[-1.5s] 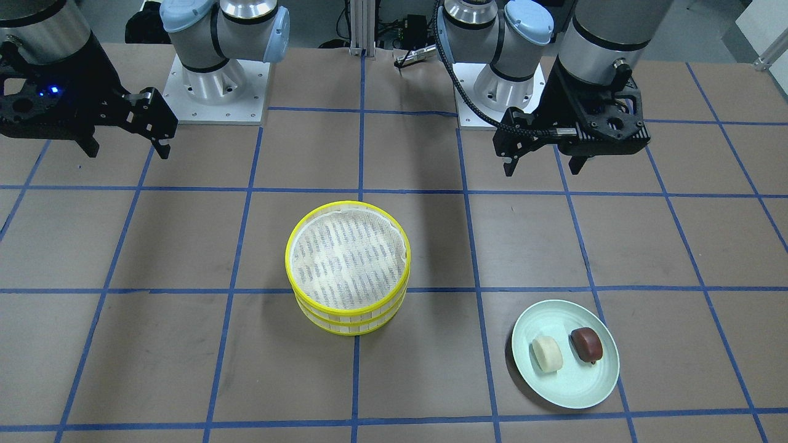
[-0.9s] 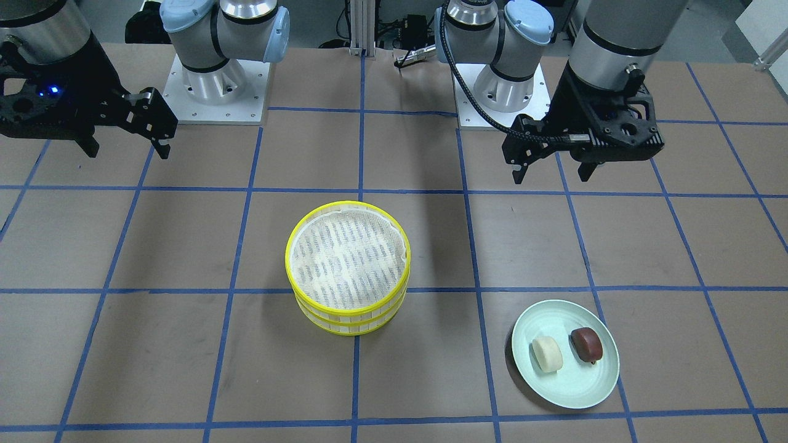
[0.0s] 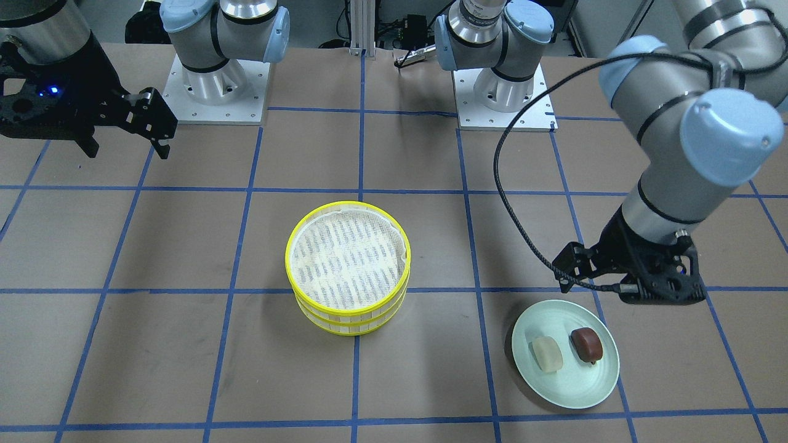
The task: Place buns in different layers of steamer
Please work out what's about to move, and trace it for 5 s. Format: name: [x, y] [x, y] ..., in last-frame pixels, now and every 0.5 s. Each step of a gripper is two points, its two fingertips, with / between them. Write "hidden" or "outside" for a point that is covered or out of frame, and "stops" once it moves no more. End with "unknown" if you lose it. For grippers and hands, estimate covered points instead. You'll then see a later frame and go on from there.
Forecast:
white bun: [547, 354] [547, 354] [547, 354] [547, 354] [553, 350] [559, 346] [565, 337] [569, 323] [569, 322] [574, 319] [582, 316]
robot's left gripper: [620, 287]/[563, 286] [587, 344]/[539, 342] [576, 360]/[531, 360] [560, 358]/[532, 359] [550, 358]/[543, 359] [554, 354]/[550, 354] [564, 332]/[560, 333] [566, 317]/[562, 317] [566, 315]/[562, 315] [569, 318]/[565, 318] [579, 315]/[575, 315]
robot's right gripper: [165, 157]/[99, 155] [165, 157]/[99, 155] [165, 157]/[100, 155] [165, 157]/[100, 155] [165, 156]/[100, 154] [169, 159]/[104, 157] [189, 185]/[130, 181] [250, 231]/[194, 226] [295, 255]/[244, 254] [306, 263]/[258, 262] [312, 264]/[273, 262]

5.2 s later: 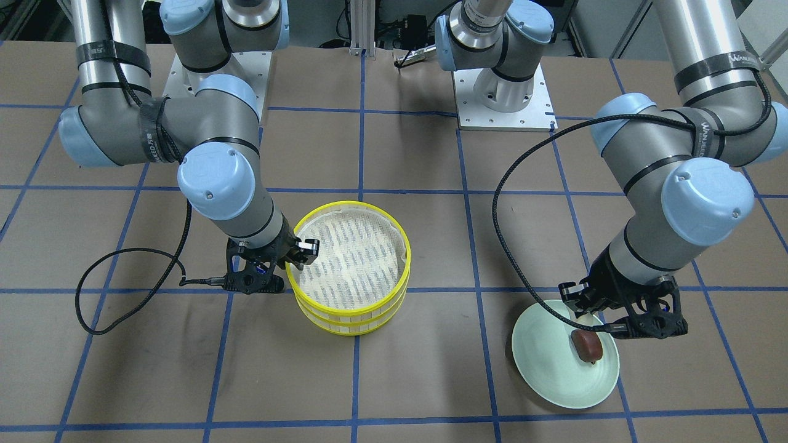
white bun: [586, 315] [543, 300] [500, 286] [470, 276] hidden hidden hidden hidden hidden hidden [383, 293]
yellow-rimmed steamer layer: [348, 263] [294, 252] [239, 240] [196, 231] [178, 225] [159, 219] [153, 216] [166, 219] [170, 221] stops
robot's left gripper: [581, 314]/[577, 314] [575, 308]/[571, 308] [531, 288]/[527, 288] [441, 265]/[437, 265] [369, 256]/[365, 256] [359, 279]/[355, 279] [369, 277]/[340, 276] [378, 269]/[332, 267] [383, 271]/[337, 269] [374, 272]/[349, 271] [396, 275]/[353, 274]
robot's right gripper: [304, 264]/[280, 263] [290, 258]/[285, 258] [242, 243]/[237, 243] [108, 216]/[103, 216] [82, 209]/[77, 209] [82, 210]/[76, 210] [87, 212]/[81, 212] [104, 215]/[99, 215] stops

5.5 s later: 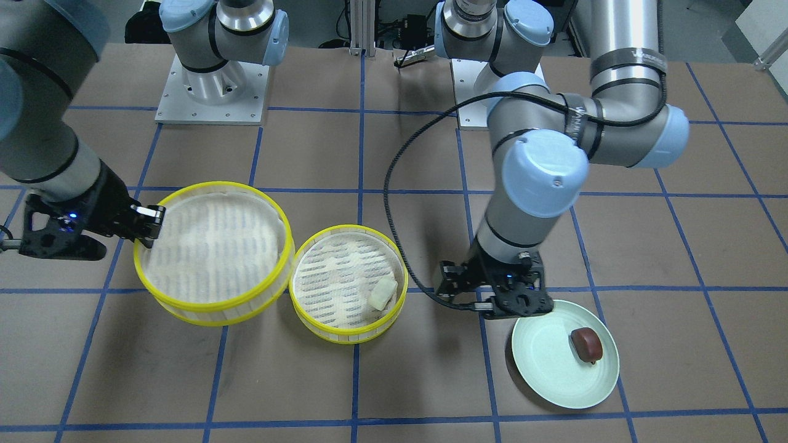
brown bun: [587, 345] [587, 345] [587, 345] [587, 345] [587, 345] [587, 346] [587, 348] [583, 344] [577, 338] [544, 316] [480, 281]
yellow-rimmed steamer layer: [214, 252] [263, 259] [312, 265] [346, 269] stops
robot's left gripper: [493, 295]/[445, 299] [574, 309]/[526, 314] [580, 314]/[537, 320] [590, 328]/[545, 333] [600, 334]/[554, 341] [605, 335]/[562, 343] [595, 340]/[564, 345] [584, 343]/[572, 345] [586, 341]/[580, 342] [549, 307]/[544, 307] [477, 266]/[472, 266]
robot's right gripper: [150, 240]/[144, 240] [242, 274]/[236, 274] [284, 274]/[279, 274] [285, 262]/[280, 262] [286, 263]/[281, 263] [288, 264]/[283, 264] [293, 269]/[289, 269] [287, 270]/[282, 270] [287, 269]/[283, 269] [292, 267]/[282, 268] [302, 257]/[260, 258]

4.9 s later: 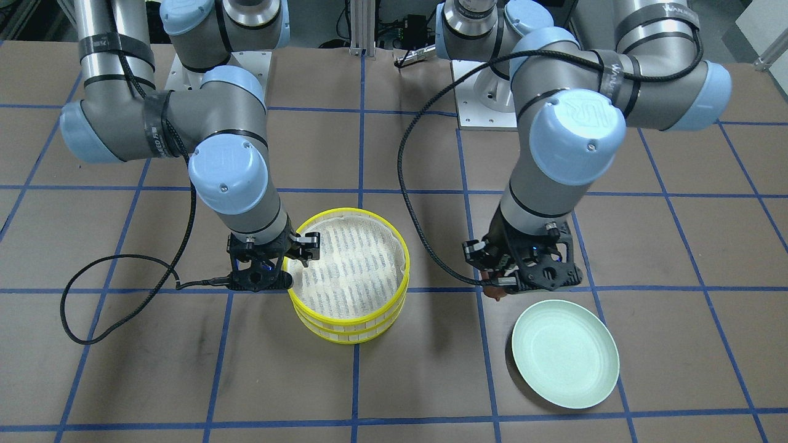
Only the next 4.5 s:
brown bun: [495, 284] [434, 272] [374, 260] [371, 258] [382, 258] stops
robot's left gripper: [499, 276]/[494, 276] [413, 245]/[408, 245] [367, 244]/[363, 244] [366, 256]/[349, 257] [377, 248]/[332, 250] [424, 232]/[368, 236] [546, 211]/[487, 216] [637, 202]/[578, 208] [651, 199]/[591, 205] [651, 199]/[592, 205]
robot's right gripper: [301, 262]/[271, 263] [253, 238]/[197, 236] [197, 212]/[136, 208] [194, 210]/[133, 205] stops

